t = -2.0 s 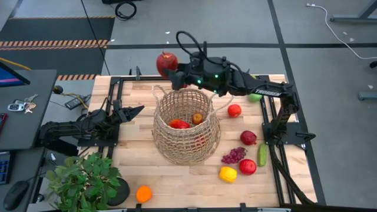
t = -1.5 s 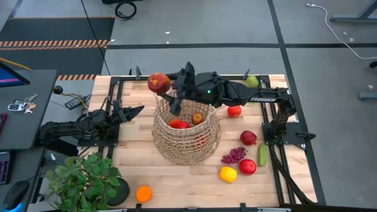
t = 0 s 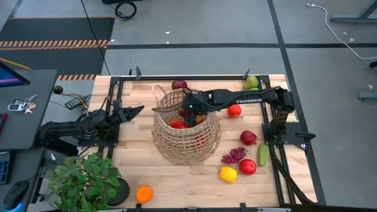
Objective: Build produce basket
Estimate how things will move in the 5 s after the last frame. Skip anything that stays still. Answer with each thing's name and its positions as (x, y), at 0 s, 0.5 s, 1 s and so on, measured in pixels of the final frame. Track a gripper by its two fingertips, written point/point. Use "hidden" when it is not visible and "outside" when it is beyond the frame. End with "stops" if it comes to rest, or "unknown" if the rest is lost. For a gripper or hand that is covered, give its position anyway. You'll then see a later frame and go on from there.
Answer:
red-orange pepper: (178, 125) (177, 127) (176, 130) (171, 140) stops
robot's right gripper: (185, 117)/(191, 106) (181, 118)/(188, 110) (178, 113)/(188, 108) (175, 107)/(184, 103) (176, 84)/(186, 82) (199, 75)/(212, 72) (218, 82)/(231, 75) (227, 73)/(241, 66) (234, 90)/(249, 85) (236, 106)/(249, 103) (231, 109)/(243, 105)

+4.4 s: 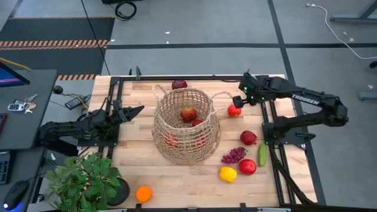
red tomato: (234, 111) (234, 111) (234, 111) (233, 112) (232, 112) (231, 113) (231, 114) (230, 112) (228, 110) (224, 92) (209, 77)
robot's right gripper: (236, 104)/(249, 102) (233, 107)/(244, 103) (229, 114)/(241, 111) (230, 111)/(240, 103) (228, 115)/(237, 108) (225, 115)/(235, 109) (225, 116)/(234, 113) (224, 126)/(229, 128) (225, 110)/(226, 114) (229, 83)/(223, 85) (209, 75)/(203, 75)

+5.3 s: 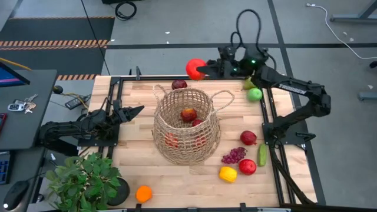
red tomato: (197, 69) (183, 74) (176, 76) (173, 77) (170, 90) (177, 88) (181, 88) (180, 92) (179, 97) (178, 102) (177, 107)
robot's right gripper: (196, 68)/(192, 67) (180, 69)/(181, 69) (171, 75)/(173, 76) (169, 75)/(173, 76) (166, 89)/(171, 87) (170, 84)/(177, 80) (177, 97)/(183, 82) (179, 100)/(179, 82) (179, 107)/(175, 91) (176, 114)/(176, 100) (175, 112)/(179, 99)

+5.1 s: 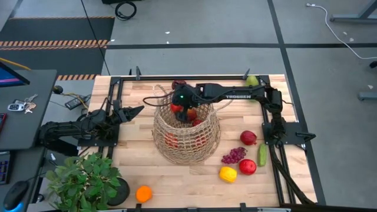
red tomato: (177, 108) (174, 119) (175, 120) (178, 114) stops
robot's right gripper: (174, 114)/(178, 101) (176, 121)/(182, 110) (176, 103)/(184, 92) (177, 114)/(181, 102) (209, 154)/(217, 140) (222, 171)/(229, 158) (229, 174)/(231, 162) (227, 175)/(229, 161) (228, 178)/(228, 162) (227, 180)/(227, 164) (229, 181)/(227, 164)

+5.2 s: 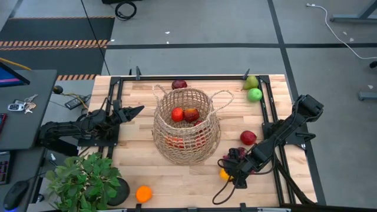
yellow bell pepper: (228, 174) (228, 174) (228, 175) (224, 172) (213, 151) (220, 105) (234, 77) (225, 77) (211, 78) (201, 90) (192, 102)
robot's right gripper: (230, 181)/(227, 165) (229, 181)/(227, 167) (230, 183)/(228, 170) (226, 179)/(225, 168) (213, 156)/(208, 148) (232, 103)/(224, 93) (241, 82)/(235, 74) (228, 81)/(229, 75) (208, 83)/(217, 73) (183, 93)/(189, 84) (175, 106)/(181, 98)

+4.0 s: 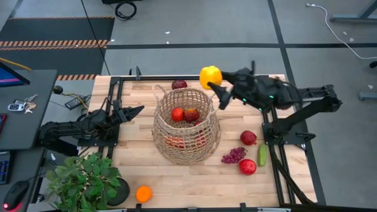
yellow bell pepper: (211, 78) (201, 90) (192, 102) (183, 114) (182, 122) (182, 128) stops
robot's right gripper: (208, 83)/(217, 73) (183, 93)/(189, 84) (175, 106)/(181, 98) (180, 118)/(185, 110) (180, 117)/(187, 109) (178, 99)/(187, 90) (191, 74)/(201, 67) (199, 59)/(211, 55) (213, 51)/(225, 46) (220, 65)/(230, 60) (236, 81)/(247, 77)

